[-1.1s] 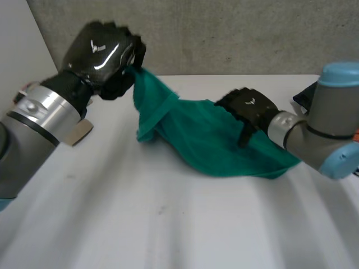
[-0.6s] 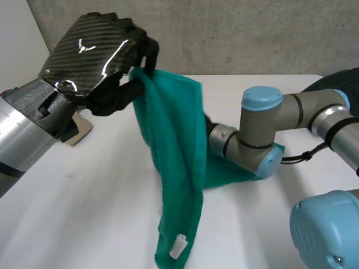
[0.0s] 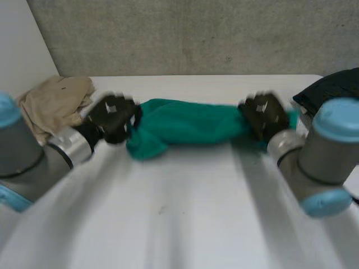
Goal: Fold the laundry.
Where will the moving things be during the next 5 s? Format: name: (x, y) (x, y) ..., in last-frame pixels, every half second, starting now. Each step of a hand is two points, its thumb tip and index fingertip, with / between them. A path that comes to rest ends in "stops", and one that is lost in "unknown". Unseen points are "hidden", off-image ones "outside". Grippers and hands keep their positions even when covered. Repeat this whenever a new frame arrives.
green towel: (205, 124) (200, 142) (205, 144) (205, 144) (205, 143) (199, 143) (197, 94) (194, 44) (189, 63) (184, 138) (186, 142)
left robot hand: (130, 134)/(137, 127) (118, 161)/(144, 124) (137, 168)/(149, 128) (146, 190)/(149, 164) (131, 156)/(133, 148) (118, 153)/(123, 142) outside outside outside (106, 174)/(116, 153) (112, 181)/(125, 150)
right robot hand: (255, 136)/(243, 120) (257, 164)/(236, 118) (283, 155)/(253, 118) (282, 159)/(254, 126) (281, 161)/(255, 124) (273, 165)/(251, 145) outside outside outside (276, 164)/(262, 142) (284, 170)/(262, 132)

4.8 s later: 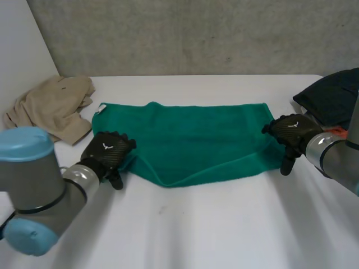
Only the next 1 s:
left robot hand: (119, 187)/(134, 147) (102, 172)/(111, 155) (92, 167)/(97, 158)
right robot hand: (284, 173)/(263, 132) (282, 166)/(261, 133) (290, 155)/(276, 139)

